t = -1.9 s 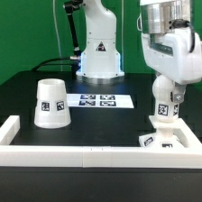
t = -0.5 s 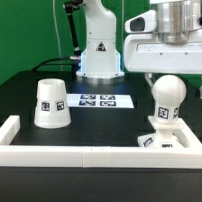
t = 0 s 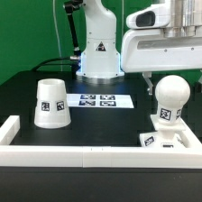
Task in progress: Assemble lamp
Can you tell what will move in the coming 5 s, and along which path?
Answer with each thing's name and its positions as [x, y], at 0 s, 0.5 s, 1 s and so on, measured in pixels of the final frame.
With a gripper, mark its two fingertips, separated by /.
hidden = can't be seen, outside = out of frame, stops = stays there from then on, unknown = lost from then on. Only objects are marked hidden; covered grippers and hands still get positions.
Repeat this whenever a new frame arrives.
white lamp bulb: [172, 99] [170, 99] [167, 98] [167, 98] [167, 98] [167, 98] [165, 98] [164, 98] [165, 98] [167, 98] [168, 98]
white lamp base: [165, 138] [164, 138] [163, 138] [163, 138] [163, 138] [163, 138] [161, 138] [160, 138] [161, 138] [162, 138] [164, 138]
robot gripper: [154, 95]/[197, 92] [151, 96]/[190, 90] [156, 98]/[181, 88] [167, 100]/[173, 87] [173, 102]/[164, 88] [173, 103]/[161, 88] [167, 102]/[164, 88] [160, 101]/[170, 89] [154, 100]/[177, 91] [151, 98]/[182, 94] [151, 95]/[186, 98]

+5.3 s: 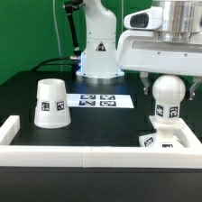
white lamp bulb: [169, 98] [168, 98] [168, 97] [163, 97] [161, 98] stops
white lamp base: [164, 138] [164, 138] [162, 136] [158, 137] stops
robot gripper: [151, 94]/[187, 99] [153, 92]/[185, 100] [157, 89]/[181, 101] [159, 88]/[182, 103] [162, 83]/[190, 99] [168, 81]/[196, 95] [159, 79]/[189, 91] [146, 78]/[179, 87] [133, 77]/[169, 83] [97, 74]/[135, 74] [85, 74]/[121, 74]

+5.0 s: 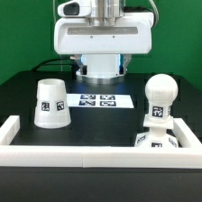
white lamp shade: [52, 104] [52, 104] [52, 104] [52, 104] [53, 105] [58, 104] [80, 93] [106, 70] [115, 56] [133, 43] [152, 41]
robot gripper: [85, 74]/[121, 74] [61, 75]/[98, 74] [47, 77]/[83, 76] [47, 84]/[82, 84] [56, 89]/[79, 89] [70, 90]/[78, 90] [95, 79]/[99, 79] [123, 55]/[127, 55] [133, 40]/[137, 40] [153, 25]/[157, 25] [174, 22]/[179, 22]

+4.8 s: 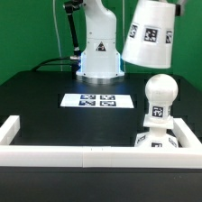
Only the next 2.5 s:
white lamp shade: [151, 35] [155, 50] [158, 66] [161, 81] [160, 90] [159, 100]
robot gripper: [173, 16]/[177, 16] [176, 32]/[181, 32] [180, 47]/[185, 48] [180, 61]/[188, 61] [171, 63]/[192, 63] [161, 66]/[197, 65]

